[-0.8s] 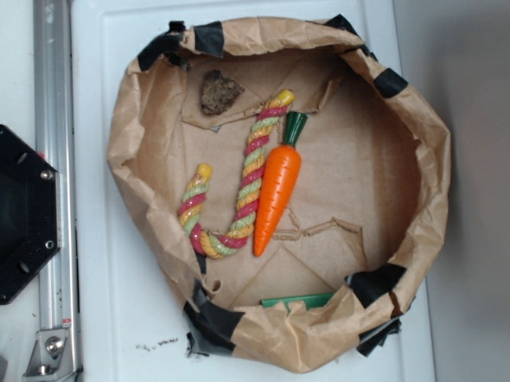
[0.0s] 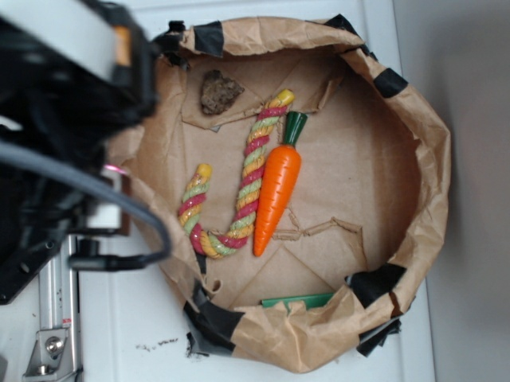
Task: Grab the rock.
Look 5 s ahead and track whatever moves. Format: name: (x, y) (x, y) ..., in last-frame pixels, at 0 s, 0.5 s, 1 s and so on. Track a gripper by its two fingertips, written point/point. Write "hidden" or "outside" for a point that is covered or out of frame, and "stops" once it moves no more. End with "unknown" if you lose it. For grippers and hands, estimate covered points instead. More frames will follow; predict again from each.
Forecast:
robot's right gripper: (103, 68)/(107, 192) (240, 71)/(223, 159) (253, 81)/(230, 163) (254, 80)/(231, 162) (256, 84)/(230, 155) (228, 48)/(202, 123) (222, 35)/(199, 109) (246, 64)/(224, 131) (237, 87)/(224, 129) (259, 112)/(254, 133) (295, 135)/(291, 159)

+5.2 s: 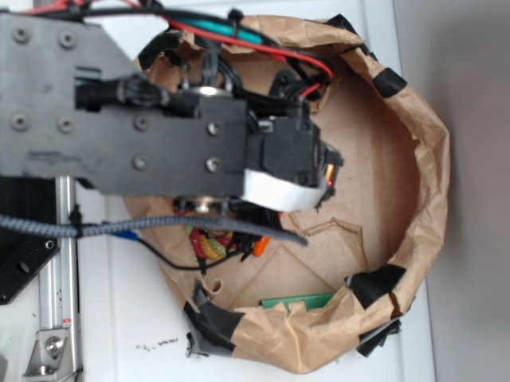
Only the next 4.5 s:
robot's right gripper: (299, 135)/(291, 166) (287, 97)/(251, 161) (266, 98)/(227, 163) (254, 93)/(216, 157) (241, 78)/(209, 143) (229, 81)/(199, 144) (210, 98)/(183, 151) (206, 109)/(186, 153) (286, 122)/(269, 176) (327, 154)/(312, 212)

